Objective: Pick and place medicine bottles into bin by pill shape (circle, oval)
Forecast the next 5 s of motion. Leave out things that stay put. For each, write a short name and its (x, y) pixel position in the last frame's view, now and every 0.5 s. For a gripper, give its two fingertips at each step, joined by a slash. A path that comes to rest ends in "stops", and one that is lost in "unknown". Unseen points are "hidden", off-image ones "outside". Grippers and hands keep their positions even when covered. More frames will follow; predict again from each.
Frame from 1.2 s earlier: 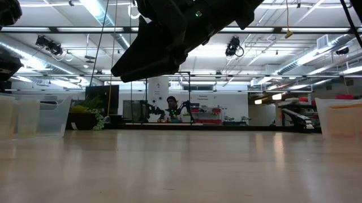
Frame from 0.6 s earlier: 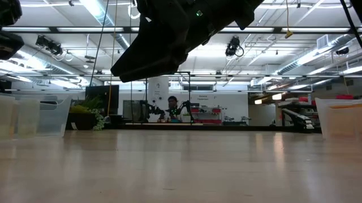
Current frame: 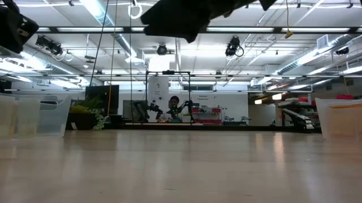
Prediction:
robot's left gripper: (17, 50)/outside (50, 46)/(41, 43) (68, 29)/(66, 27) (73, 35)/(72, 35) (78, 30)/(77, 30) (75, 32)/(75, 32) (83, 34)/(83, 34) (86, 43)/(86, 43) stops
robot's right gripper: (141, 24)/(144, 34) outside/(183, 11) outside (227, 2)/(226, 11) (247, 21)/(244, 30) (263, 29)/(260, 37) (264, 38)/(263, 41) (264, 47)/(264, 49) (263, 52)/(262, 54) stops

